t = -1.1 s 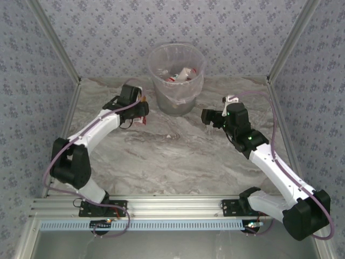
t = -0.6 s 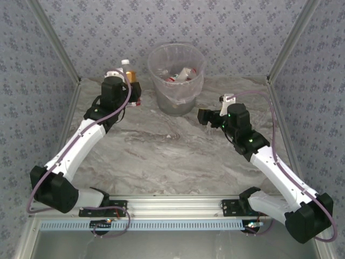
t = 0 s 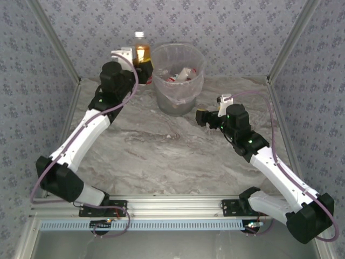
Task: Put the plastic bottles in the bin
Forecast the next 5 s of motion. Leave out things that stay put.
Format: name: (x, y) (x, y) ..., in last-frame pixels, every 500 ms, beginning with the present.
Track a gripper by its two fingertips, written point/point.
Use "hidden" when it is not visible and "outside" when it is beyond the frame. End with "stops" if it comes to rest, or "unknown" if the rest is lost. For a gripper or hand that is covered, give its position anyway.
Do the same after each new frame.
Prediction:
amber tea bottle with red label: (143, 60) (163, 55) (171, 49) (175, 57) (178, 62) stops
robot's left gripper: (137, 58)/(148, 59) (156, 50)/(167, 54) (166, 43)/(176, 49) (165, 43)/(181, 55) (164, 41)/(181, 52) (160, 47)/(178, 55) (139, 63)/(159, 69) (96, 97)/(117, 94) (83, 131)/(102, 123) (95, 125)/(113, 121) (93, 126)/(111, 122)
robot's right gripper: (198, 110)/(217, 108) (199, 111)/(219, 108) (202, 112)/(221, 109) (203, 113)/(223, 110) (202, 113)/(222, 110) (205, 114)/(225, 112) (210, 113)/(231, 113) (232, 116)/(252, 122) (246, 124)/(265, 133) (244, 126)/(262, 134) (236, 129)/(255, 133)

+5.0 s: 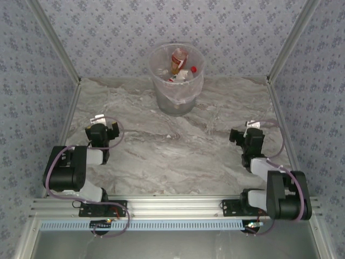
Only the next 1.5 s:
robot's right gripper: (236, 129)/(255, 133) (230, 127)/(249, 127) (232, 122)/(251, 123) (229, 123)/(248, 124)

